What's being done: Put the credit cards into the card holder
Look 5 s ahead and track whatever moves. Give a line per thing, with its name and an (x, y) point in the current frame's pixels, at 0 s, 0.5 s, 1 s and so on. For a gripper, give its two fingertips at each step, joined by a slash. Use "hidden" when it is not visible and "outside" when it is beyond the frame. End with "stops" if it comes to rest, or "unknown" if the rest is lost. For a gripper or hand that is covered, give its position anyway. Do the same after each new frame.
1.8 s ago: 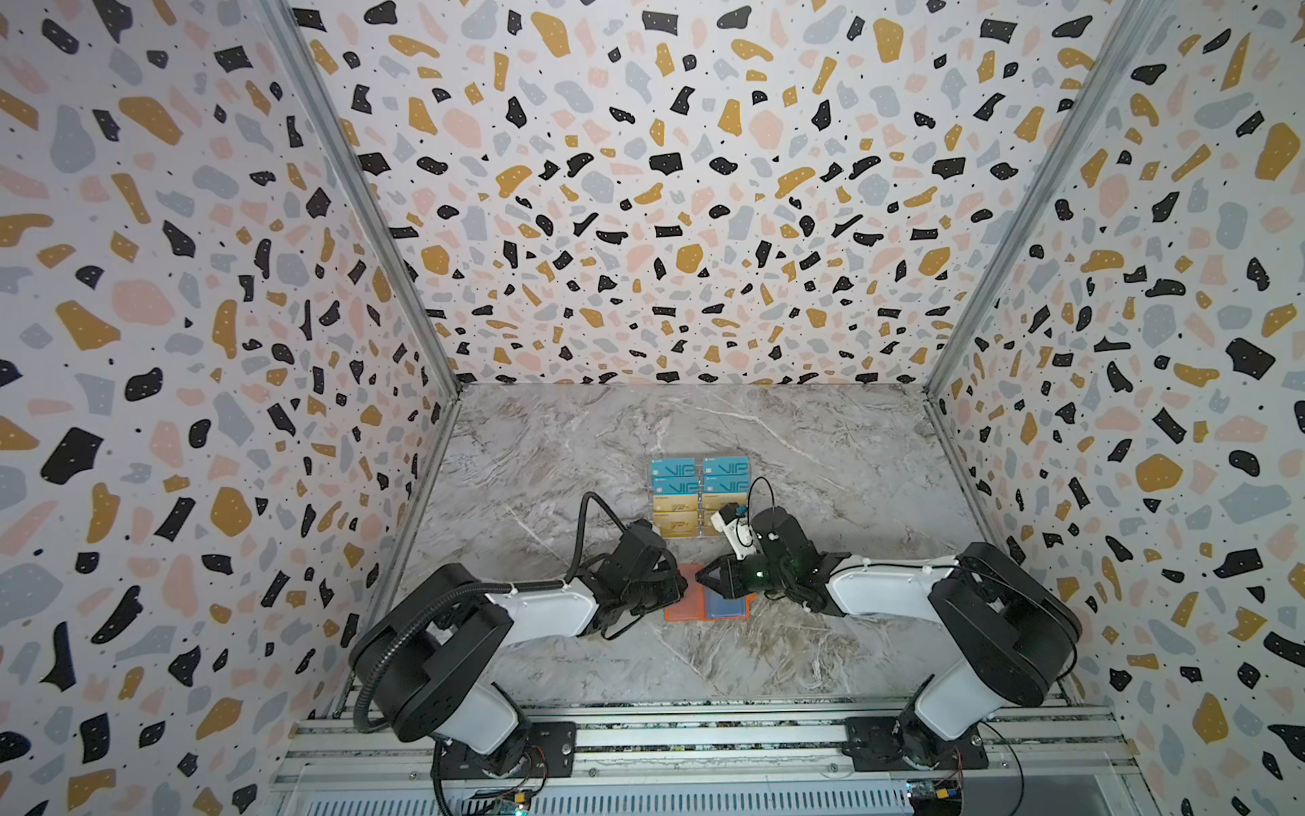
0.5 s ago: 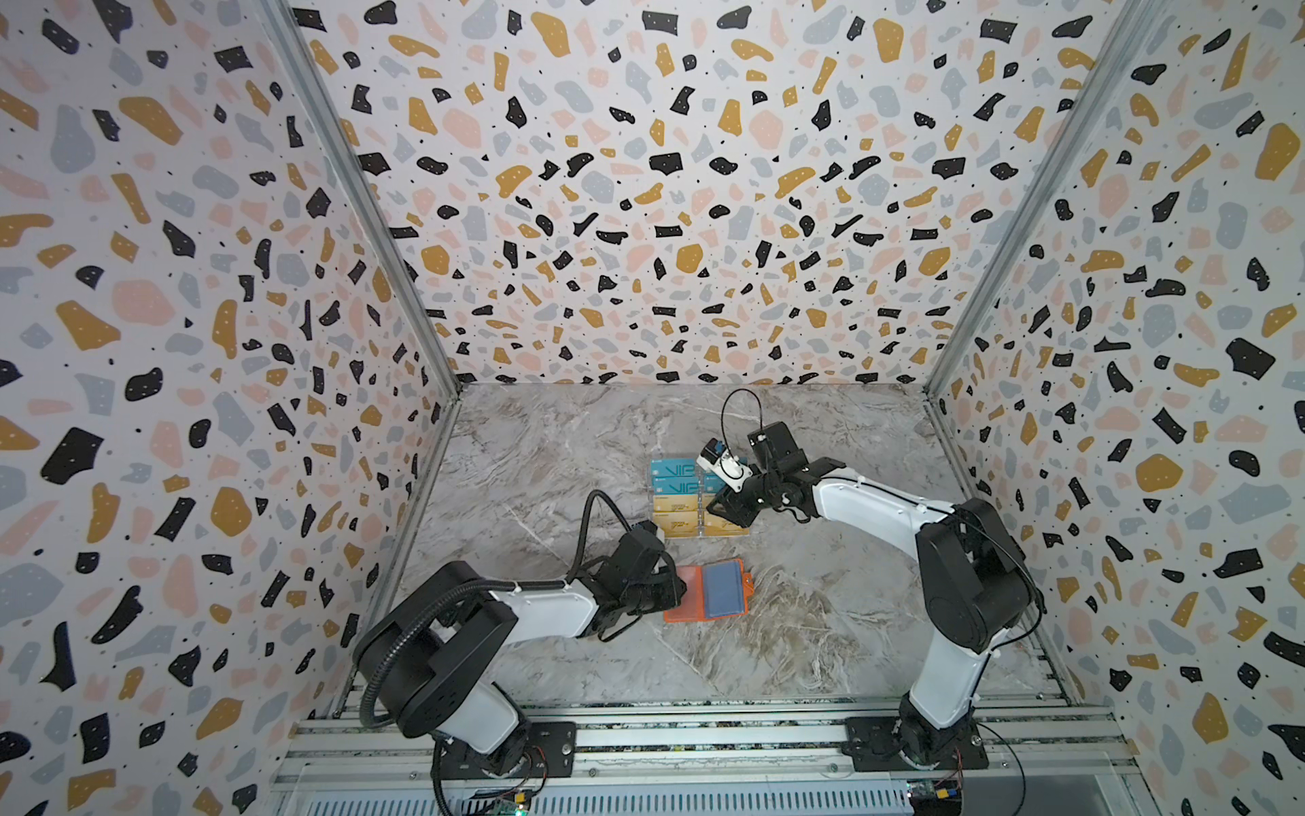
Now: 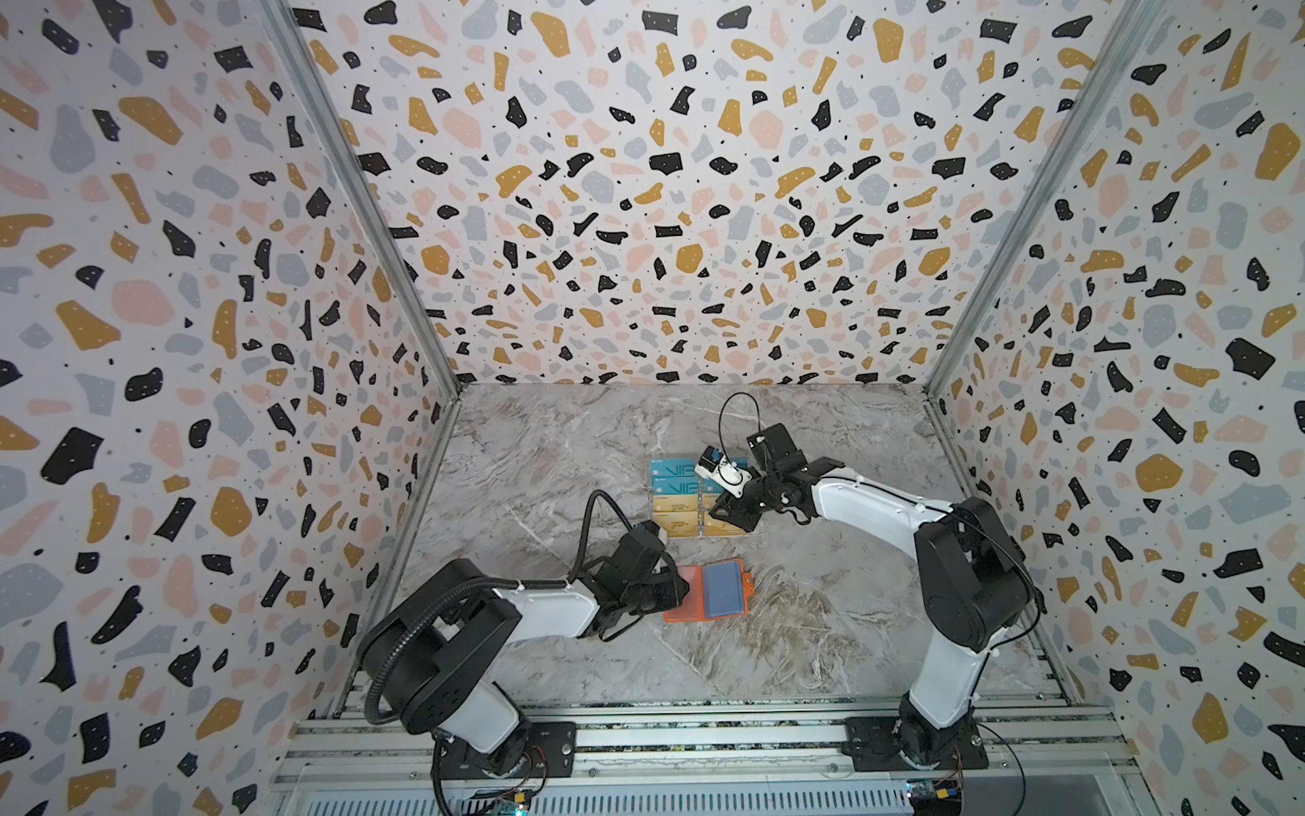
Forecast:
yellow credit card: (724, 524) (724, 524) (724, 524) (724, 524) (722, 522) (717, 515) (719, 524) (722, 550) (724, 579) (725, 602) (722, 600)
robot's right gripper: (710, 513)/(717, 503) (714, 518)/(722, 506) (714, 520)/(720, 510) (711, 523)/(717, 513) (713, 518)/(714, 516) (710, 510)/(710, 510) (717, 496)/(717, 495) (726, 575)/(726, 575) stops

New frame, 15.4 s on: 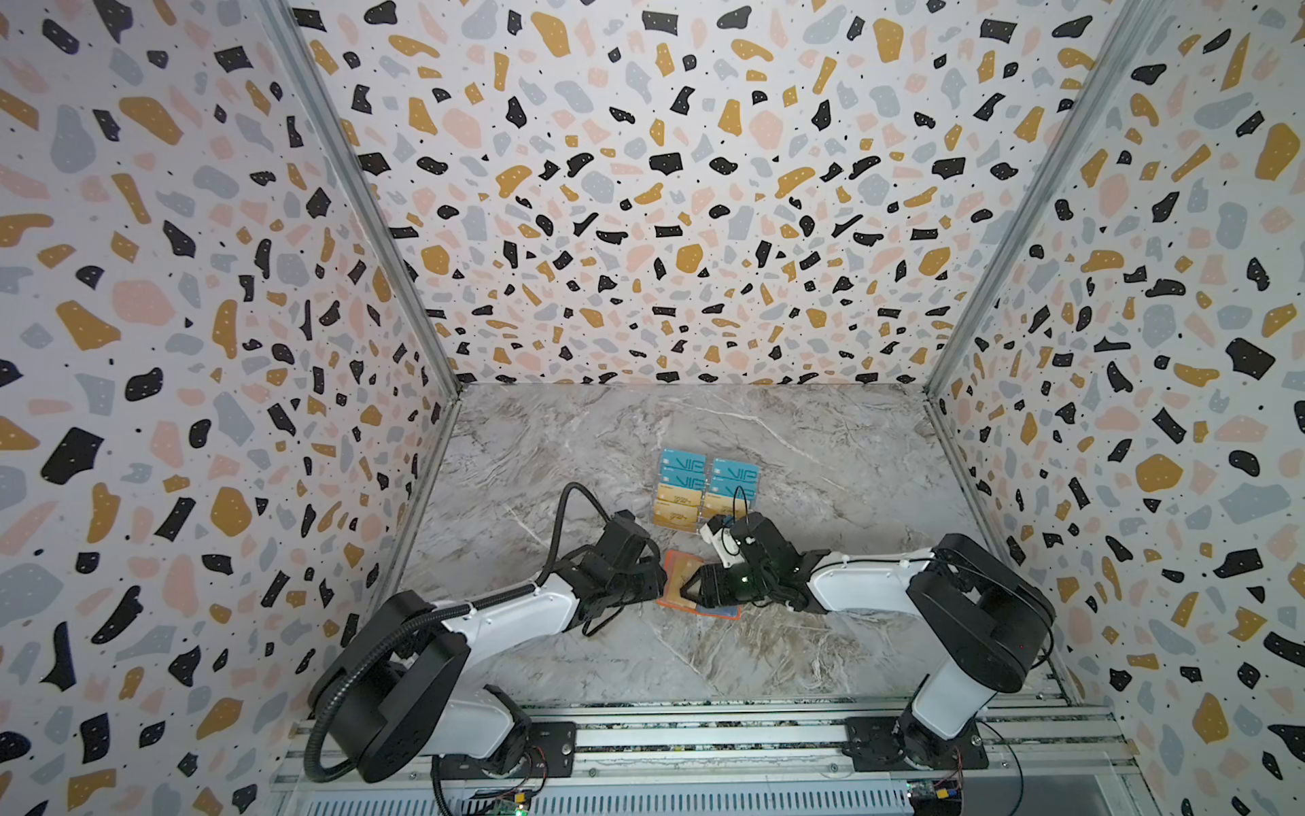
robot's left gripper: (649, 579)/(666, 575) (660, 574)/(667, 573) (658, 586)/(669, 584) (658, 588)/(668, 586) (655, 587)/(666, 585) (674, 564)/(685, 562) (698, 579)/(707, 577) (703, 580)/(712, 578) (705, 581)/(714, 579) (707, 590)/(715, 586) (709, 595)/(716, 590)
robot's right gripper: (681, 592)/(698, 591) (676, 584)/(693, 583) (668, 592)/(685, 589) (666, 602)/(683, 599) (676, 593)/(695, 588) (705, 575)/(712, 573) (719, 587)/(724, 586) stops

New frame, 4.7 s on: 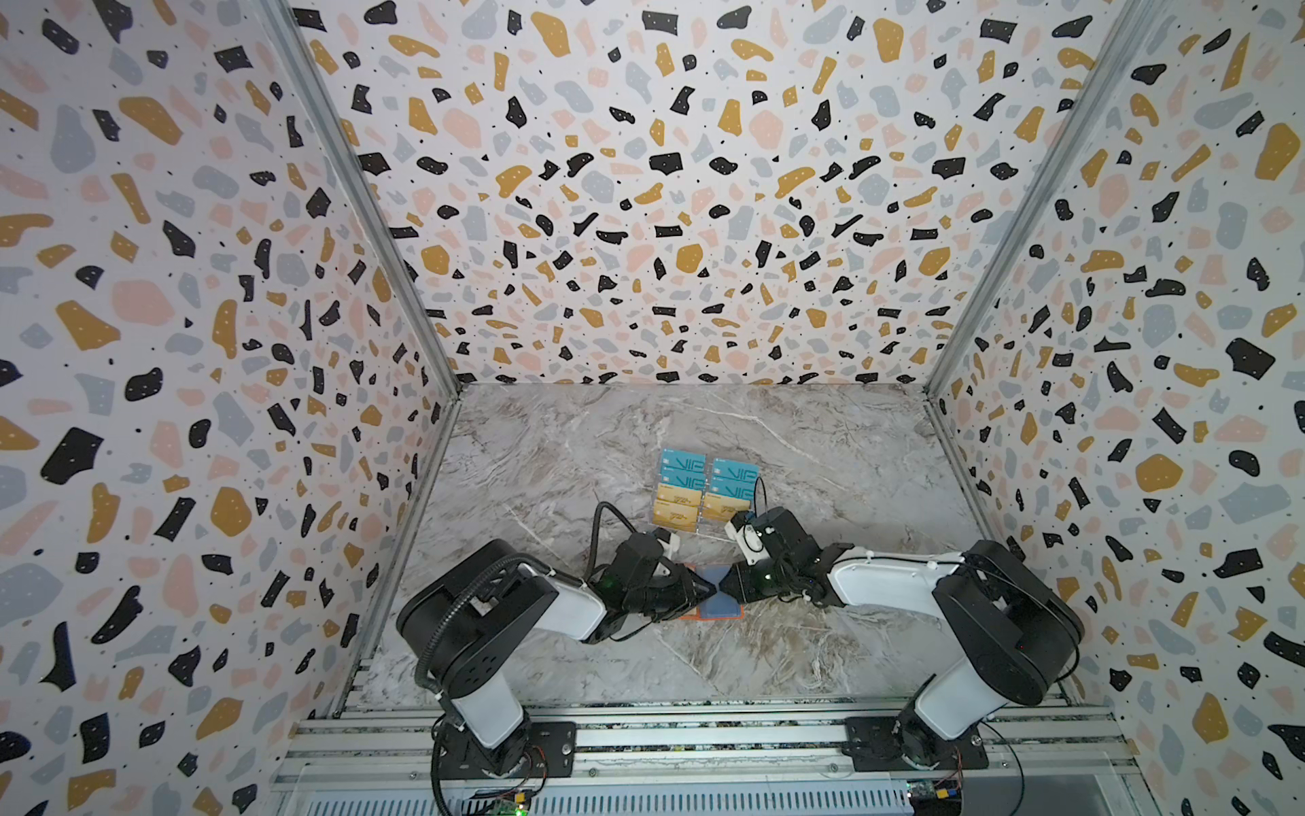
robot's left gripper: (707, 595)/(714, 590) (710, 590)/(718, 584) (714, 582)/(714, 582) (709, 583)/(709, 583) (707, 585)/(707, 585) (710, 586)/(715, 583) (702, 582)/(719, 574) (674, 560)/(689, 553) (671, 577)/(679, 574) (674, 591)/(678, 590) (673, 590)/(677, 589)
robot's right gripper: (718, 585)/(723, 585) (718, 586)/(723, 585) (722, 578)/(726, 577) (737, 577)/(740, 577) (727, 585)/(730, 585) (723, 588)/(726, 588) (722, 588)/(725, 588) (697, 592)/(700, 591) (688, 594)/(692, 594) (687, 593)/(691, 592) (684, 522)/(695, 517)

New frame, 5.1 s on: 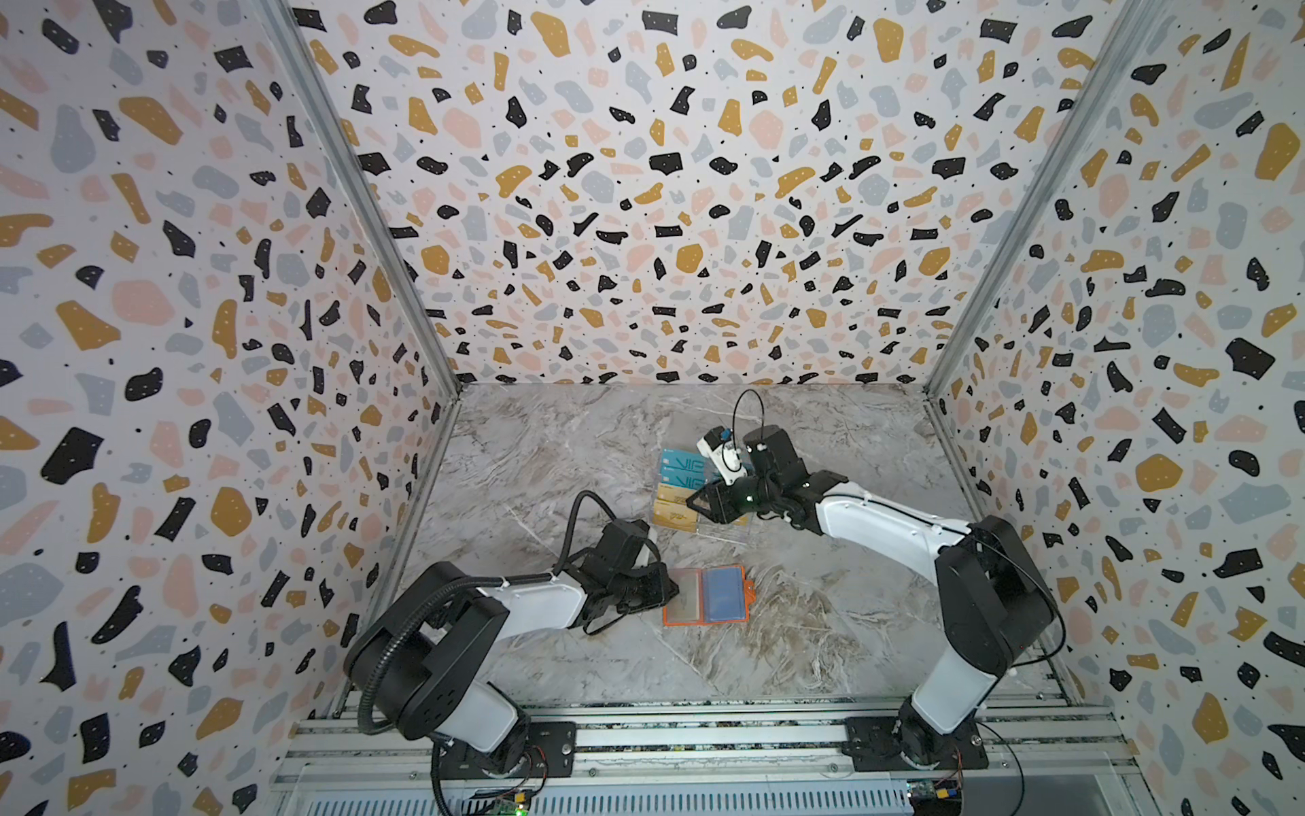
yellow credit card: (673, 516) (673, 516) (673, 516) (673, 516) (673, 516) (674, 516) (672, 506) (692, 522) (705, 551) (714, 581) (720, 600)
robot's right gripper: (688, 501)/(699, 495) (676, 501)/(683, 495) (669, 505)/(677, 497) (665, 513)/(674, 503) (666, 512)/(669, 508) (668, 512)/(668, 512) (668, 505)/(669, 504) (689, 503)/(689, 503) (714, 589)/(714, 589) stops

